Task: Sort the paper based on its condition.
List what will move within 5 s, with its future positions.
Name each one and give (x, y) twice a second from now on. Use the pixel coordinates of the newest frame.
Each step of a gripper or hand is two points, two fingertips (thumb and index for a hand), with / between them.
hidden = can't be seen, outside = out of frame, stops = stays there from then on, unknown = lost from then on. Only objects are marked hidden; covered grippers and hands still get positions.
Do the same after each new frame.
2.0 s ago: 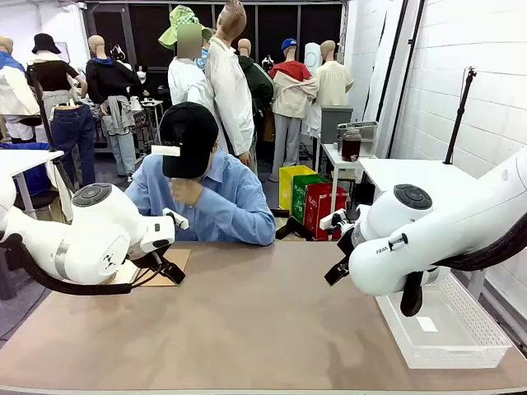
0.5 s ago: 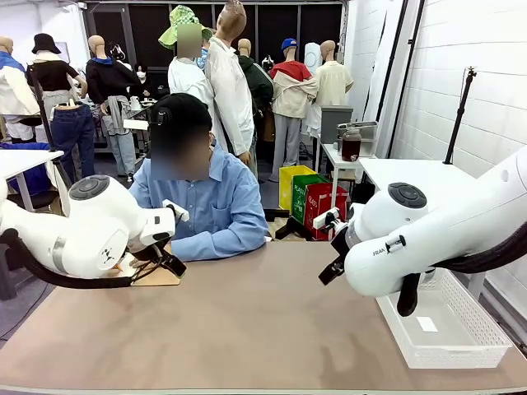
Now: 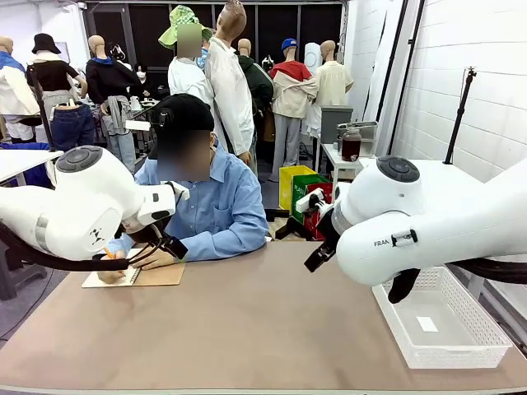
hand on the right: (139, 256)/(132, 266) (141, 254)/(131, 264) (143, 253)/(129, 272) (144, 252)/(128, 277) stops
robot's left gripper: (182, 258)/(156, 244) (179, 248)/(153, 234) (167, 233)/(139, 222) (164, 229)/(136, 217) (166, 213)/(137, 198) stops
robot's right gripper: (334, 250)/(311, 268) (324, 233)/(301, 254) (326, 207)/(302, 230) (331, 192)/(305, 213) (338, 189)/(311, 208) stops

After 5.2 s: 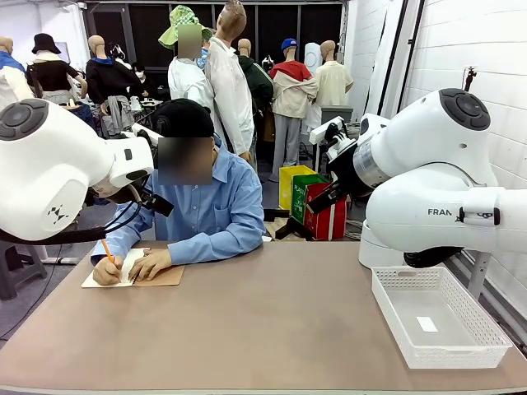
hand on the left: (120, 269)/(119, 276) (116, 269)/(115, 276) (118, 269)/(116, 276) (116, 269)/(114, 276) (112, 268)/(110, 275) (112, 269)/(111, 275) (114, 269)/(112, 276) (114, 269)/(112, 276) (113, 269)/(111, 276) (111, 269)/(109, 276) (109, 269)/(107, 276)

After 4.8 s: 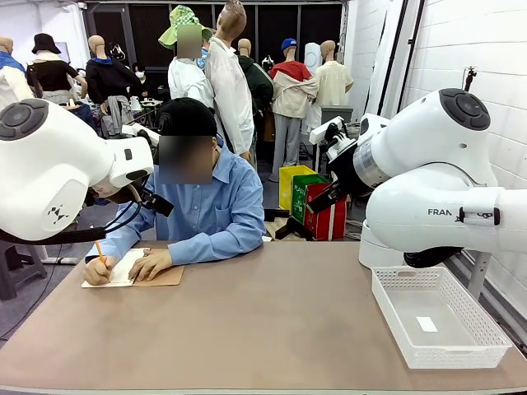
orange pencil: (101, 255) (96, 255) (96, 255) (96, 255) (97, 256) (97, 256) (96, 255) (89, 256) stops
hand on the left: (110, 268)/(108, 276) (107, 269)/(105, 276) (107, 269)/(105, 276) (106, 269)/(105, 276) (106, 269)/(105, 276) (107, 269)/(104, 276) (105, 269)/(102, 276) (100, 269)/(99, 276) stops

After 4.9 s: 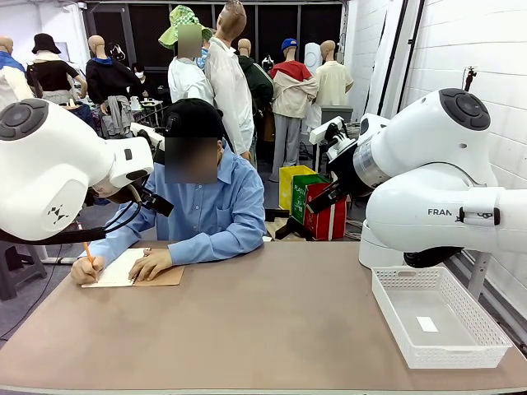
orange pencil: (89, 255) (87, 255) (87, 255) (83, 255) (80, 255) (80, 256) (80, 256) (79, 255) (82, 253) (129, 251) (191, 261)
hand on the left: (98, 269)/(95, 276) (95, 269)/(93, 276) (96, 269)/(94, 276) (93, 269)/(91, 276) (90, 269)/(89, 276) (90, 269)/(88, 276) (90, 269)/(88, 276) (89, 269)/(86, 276) (84, 267)/(78, 272) (120, 253)/(115, 257) (102, 272)/(114, 280)
hand on the right: (145, 251)/(128, 278) (145, 251)/(128, 278) (145, 251)/(128, 278) (145, 251)/(128, 278) (145, 251)/(128, 278) (145, 251)/(128, 278) (145, 251)/(128, 278) (145, 251)/(128, 278) (145, 251)/(128, 278) (158, 249)/(154, 262) (194, 259)/(198, 264)

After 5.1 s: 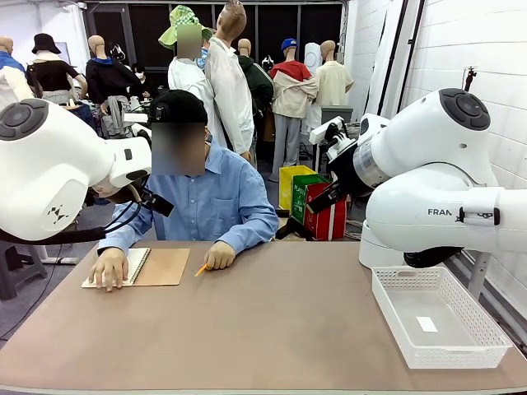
white sheet of paper: (116, 267) (118, 266) (122, 263) (132, 252) (147, 236) (164, 221) (167, 219) (167, 219) (166, 220) (172, 218) (180, 220)
hand on the left: (91, 280)/(109, 290) (95, 272)/(105, 275) (110, 267)/(125, 281) (139, 257)/(144, 264) (162, 233)/(164, 240) (171, 205)/(175, 213) (168, 203)/(174, 210) (164, 208)/(170, 213) (159, 212)/(166, 217) (161, 216)/(166, 222) (169, 220)/(172, 227)
hand on the right: (204, 263)/(209, 267) (201, 266)/(209, 268) (147, 266)/(137, 286) (147, 268)/(136, 286) (147, 268)/(136, 286) (147, 268)/(136, 286) (157, 256)/(146, 271) (170, 242)/(159, 253) (183, 227)/(172, 236) (191, 224)/(178, 232) (197, 222)/(183, 232)

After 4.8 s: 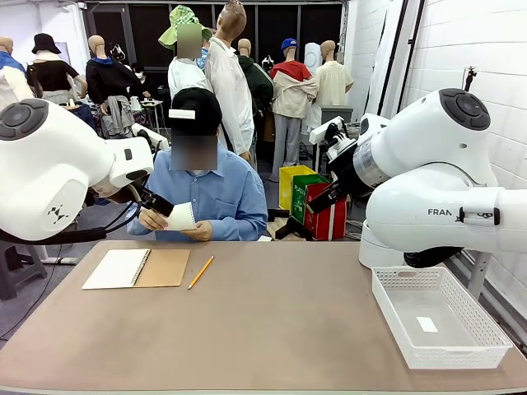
white sheet of paper: (176, 217) (185, 225) (186, 225) (183, 228) (183, 228) (184, 228) (187, 231) (188, 228) (190, 217) (183, 218) hidden
hand on the left: (163, 219)/(167, 225) (178, 221)/(179, 229) (182, 220)/(183, 226) (175, 219)/(177, 227) (176, 221)/(179, 229) (178, 223)/(180, 230) (179, 222)/(180, 230) (179, 219)/(181, 227) (178, 209)/(194, 229) (181, 207)/(189, 226) (176, 206)/(182, 224)
hand on the right: (194, 224)/(181, 231) (200, 218)/(185, 232) (194, 220)/(184, 225) (189, 222)/(184, 229) (188, 221)/(183, 228) (188, 221)/(183, 228) (184, 221)/(182, 229) (184, 215)/(179, 225) (185, 202)/(181, 211) (175, 211)/(179, 217) (182, 199)/(176, 206)

